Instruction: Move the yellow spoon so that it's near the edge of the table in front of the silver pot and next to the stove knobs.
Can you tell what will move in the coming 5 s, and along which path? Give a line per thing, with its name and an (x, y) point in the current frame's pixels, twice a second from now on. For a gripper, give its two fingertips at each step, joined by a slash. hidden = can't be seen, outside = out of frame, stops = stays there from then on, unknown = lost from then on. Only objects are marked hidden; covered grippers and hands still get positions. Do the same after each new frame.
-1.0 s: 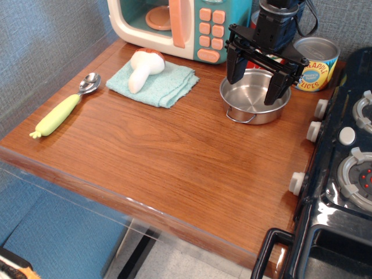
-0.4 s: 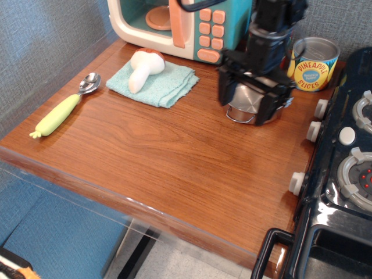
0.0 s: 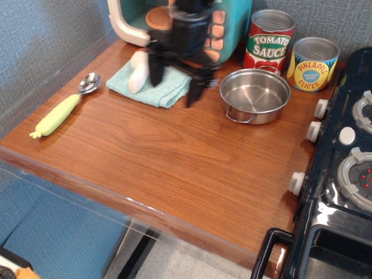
yellow-handled spoon: (66, 106) (66, 106) (66, 106) (66, 107) (67, 108) (76, 93) (151, 107) (201, 139) (252, 171) (248, 172) (247, 173)
black robot gripper: (155, 85)/(189, 106) (94, 88)/(122, 107) (48, 101)/(73, 117) (48, 110)/(72, 125) (51, 115)/(67, 124) (58, 102)/(76, 112) (130, 118)/(151, 128) (183, 149)/(205, 160) (235, 181)/(259, 192) (230, 163)/(266, 181) (225, 141)/(273, 165)

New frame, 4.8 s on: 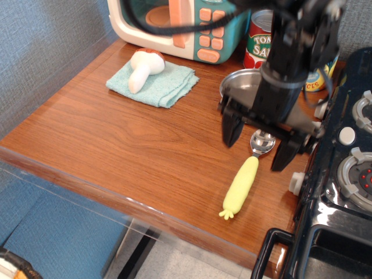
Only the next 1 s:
black robot gripper: (228, 146)/(276, 170) (221, 136)/(270, 159) (221, 136)/(270, 159)

